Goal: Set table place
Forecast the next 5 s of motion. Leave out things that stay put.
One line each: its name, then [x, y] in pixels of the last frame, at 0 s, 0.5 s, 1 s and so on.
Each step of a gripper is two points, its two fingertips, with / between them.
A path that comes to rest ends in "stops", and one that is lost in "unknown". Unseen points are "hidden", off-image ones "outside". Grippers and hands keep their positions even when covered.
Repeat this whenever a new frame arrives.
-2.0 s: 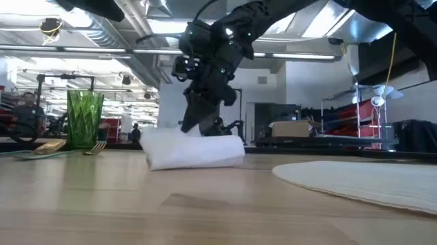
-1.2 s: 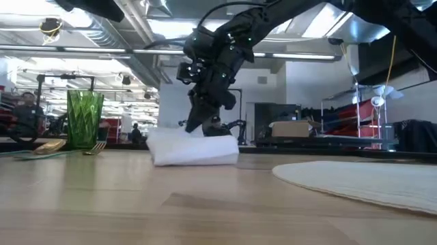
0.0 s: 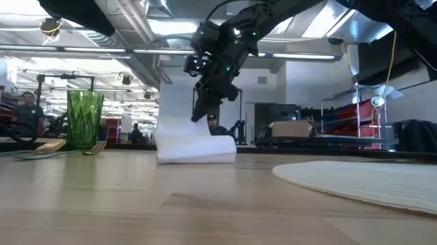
white cloth napkin: [193, 142] [196, 148] [196, 150] [196, 150] [196, 150] [196, 150] [196, 151] [197, 152] [197, 153] [196, 153] [194, 154]
left gripper: [114, 34]/[111, 36] [114, 33]/[111, 35] [118, 38]/[114, 40] [129, 55]/[126, 57] [123, 56]/[120, 59] [133, 74]/[129, 77] [156, 99]/[151, 101] [165, 118]/[161, 120] [175, 138]/[171, 139] [183, 147]/[179, 148] [192, 150]/[188, 151]
right gripper: [191, 120]/[195, 122] [191, 119]/[196, 120] [196, 123]/[201, 125] [205, 132]/[210, 133] [229, 135]/[234, 136] [249, 115]/[254, 116] [237, 90]/[241, 94] [232, 114]/[236, 118] [227, 138]/[231, 142] [217, 149]/[222, 153] [206, 153]/[211, 156]

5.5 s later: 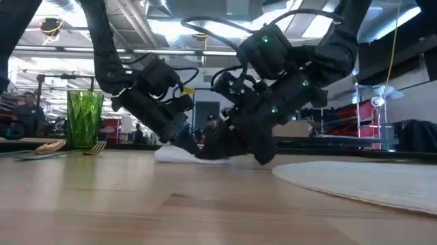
white cloth napkin: [191, 154] [190, 153] [188, 153] [191, 153] [193, 153] [190, 154] [185, 155] [178, 155] [171, 155] stops
left gripper: [200, 152]/[196, 154] [195, 132]/[191, 134] [189, 111]/[186, 113] [184, 131]/[180, 133] [179, 151]/[175, 153] [171, 156]/[166, 158] [162, 156]/[157, 158] [152, 149]/[147, 151] [142, 141]/[137, 143] [141, 136]/[136, 139] [152, 135]/[147, 138]
right gripper: [195, 156]/[200, 159] [197, 139]/[202, 142] [200, 122]/[203, 125] [202, 131]/[205, 133] [204, 139]/[207, 141] [201, 142]/[204, 144] [198, 143]/[201, 145] [197, 141]/[200, 144] [195, 140]/[199, 143] [194, 142]/[197, 145] [191, 149]/[195, 152]

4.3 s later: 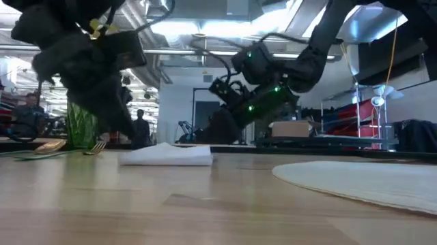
white cloth napkin: [167, 155] [169, 156] [170, 156] [169, 156] [163, 157] [147, 158] [134, 158] [122, 157] [113, 157] stops
left gripper: [136, 137]/[131, 139] [147, 136]/[143, 138] [159, 135]/[154, 138] [167, 139]/[162, 141] [168, 143]/[163, 145] [159, 149]/[153, 151] [151, 143]/[146, 145] [145, 129]/[140, 131] [139, 117]/[135, 120] [138, 118]/[134, 121] [133, 122]/[129, 124]
right gripper: [195, 140]/[198, 142] [192, 146]/[196, 149] [190, 153]/[194, 156] [187, 151]/[191, 154] [185, 149]/[189, 152] [185, 147]/[189, 151] [228, 141]/[233, 144] [302, 132]/[306, 133] [370, 130]/[375, 130] [405, 149]/[415, 151] [389, 142]/[409, 151]

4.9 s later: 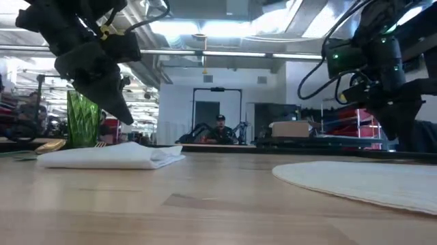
gold table knife: [403, 161] [403, 161] [403, 161] [403, 161] [403, 161] [403, 161] [399, 161] [382, 161] [329, 159] [323, 159] [322, 159]
right gripper: [391, 140]/[412, 150] [380, 148]/[396, 154] [370, 156]/[379, 159] [357, 161]/[363, 161] [363, 154]/[369, 154] [393, 148]/[400, 148] [399, 157]/[407, 157] [367, 161]/[374, 161] [313, 160]/[318, 160] [322, 151]/[327, 151] [324, 151]/[330, 151]

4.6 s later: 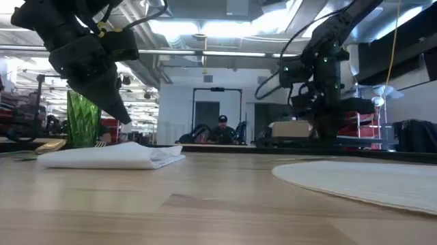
gold table knife: [322, 159] [322, 159] [322, 159] [322, 159] [329, 159] [336, 160] [339, 161] [337, 161] [332, 153] [350, 148] [367, 156]
right gripper: [324, 150]/[329, 150] [324, 152]/[330, 152] [325, 154]/[330, 154] [326, 156]/[331, 156] [346, 130]/[351, 130] [342, 125]/[347, 125] [344, 148]/[352, 148] [352, 162]/[360, 163] [351, 149]/[358, 149] [370, 141]/[377, 141] [384, 150]/[402, 151]

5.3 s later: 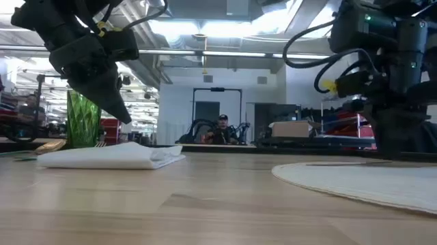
round white placemat: [382, 182] [376, 184] [369, 186] [361, 186] [349, 184] [338, 182] [318, 176] [315, 174] [315, 174] [310, 175] [303, 176]
gold table knife: [370, 163] [369, 163] [367, 163] [365, 163] [361, 162] [359, 162] [356, 161] [357, 161] [357, 161] [360, 161] [363, 162]
left gripper: [132, 120]/[128, 124] [135, 119]/[131, 122] [138, 117]/[133, 121] [140, 115]/[136, 118] [140, 110]/[136, 113] [149, 95]/[145, 97] [149, 94]/[145, 96] [149, 93]/[145, 96] [144, 95]/[140, 98] stops
right gripper: [384, 158]/[414, 159] [371, 164]/[392, 165] [358, 171]/[370, 171] [332, 169]/[338, 169] [285, 153]/[291, 153] [266, 161]/[272, 162] [259, 158]/[265, 159] [259, 147]/[264, 148] [333, 139]/[338, 140] [381, 149]/[385, 150] [419, 163]/[422, 165]

